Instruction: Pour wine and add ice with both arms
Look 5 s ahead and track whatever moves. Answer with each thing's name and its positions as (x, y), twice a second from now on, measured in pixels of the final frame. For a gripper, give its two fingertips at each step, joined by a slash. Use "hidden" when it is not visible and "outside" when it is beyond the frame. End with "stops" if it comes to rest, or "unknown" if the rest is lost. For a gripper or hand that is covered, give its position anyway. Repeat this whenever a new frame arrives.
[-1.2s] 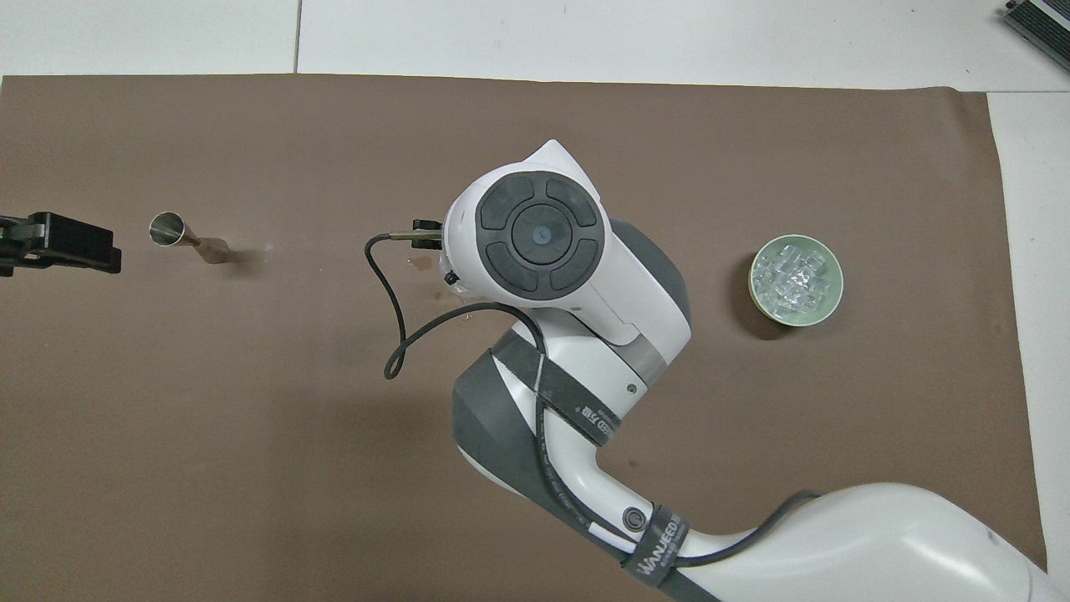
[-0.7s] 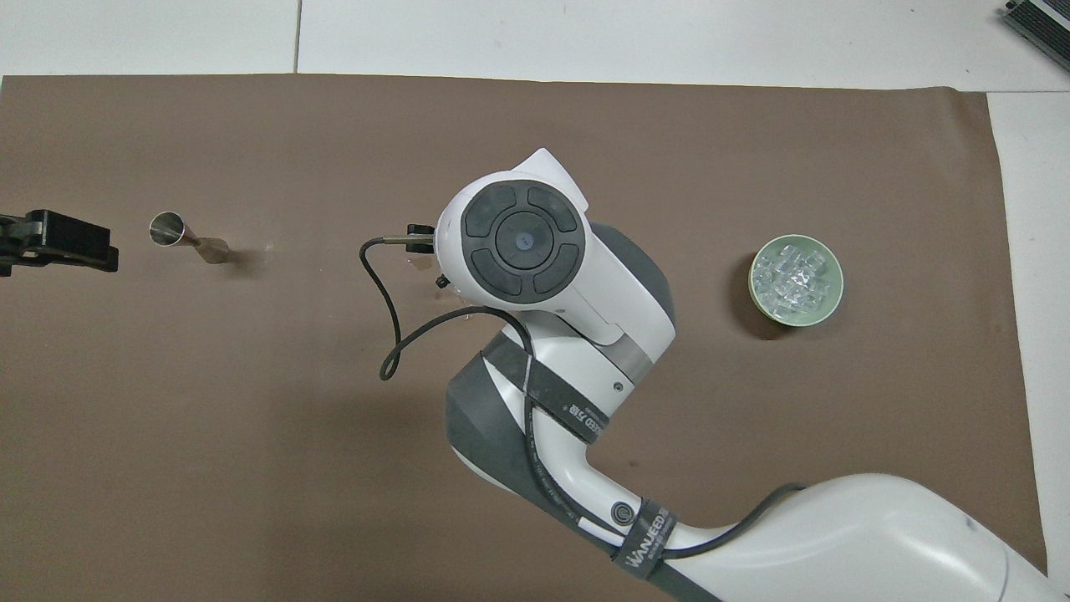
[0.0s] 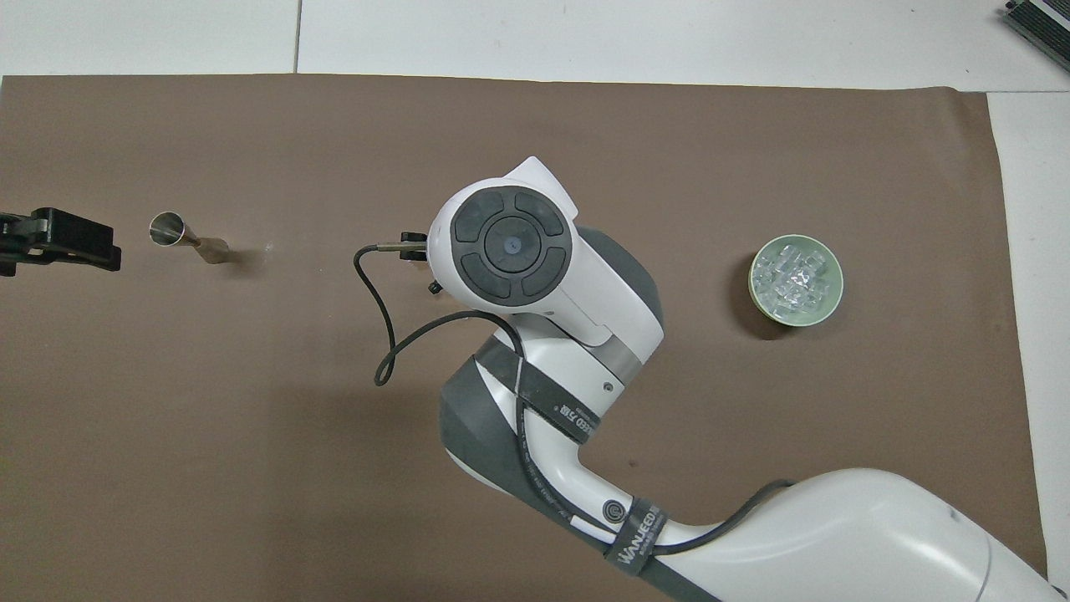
robot's right gripper: (470, 251)/(451, 249) (468, 253)/(448, 251) (469, 253)/(447, 251) (481, 253)/(436, 249) (500, 240)/(421, 233) (580, 201)/(496, 194) (695, 148)/(614, 137) (810, 110)/(720, 99) (961, 122)/(860, 106) outside/(991, 130) outside/(1040, 200)

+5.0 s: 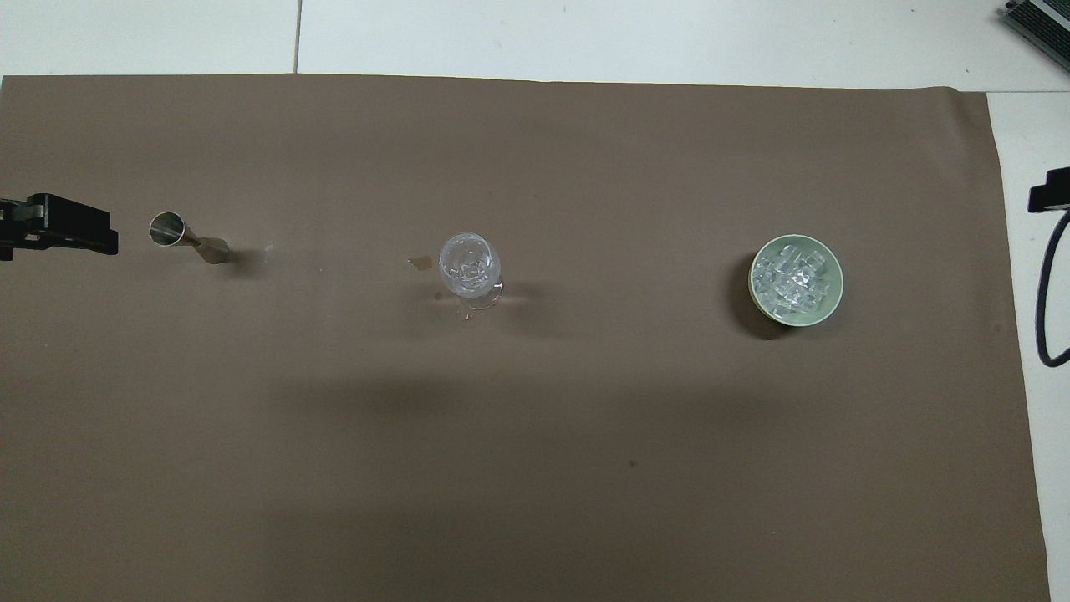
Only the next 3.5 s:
robot's right gripper: outside/(1041, 198) outside/(1006, 248) (1068, 298)/(977, 290) outside/(979, 292) outside/(1001, 288) stops

